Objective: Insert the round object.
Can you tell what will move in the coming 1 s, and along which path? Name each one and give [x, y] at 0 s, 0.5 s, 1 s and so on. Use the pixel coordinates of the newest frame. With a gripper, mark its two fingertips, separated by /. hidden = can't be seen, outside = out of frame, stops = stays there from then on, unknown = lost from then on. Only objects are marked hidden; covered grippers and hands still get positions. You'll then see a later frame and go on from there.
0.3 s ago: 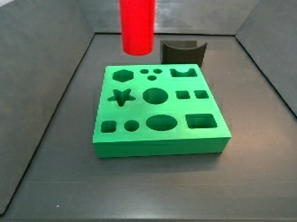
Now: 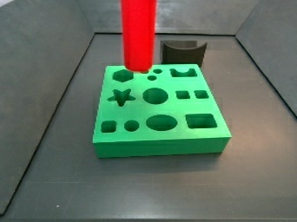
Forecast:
red cylinder: [138, 32] [144, 50] [149, 56]
gripper: outside [126, 37]/[163, 38] [132, 43]/[168, 45]

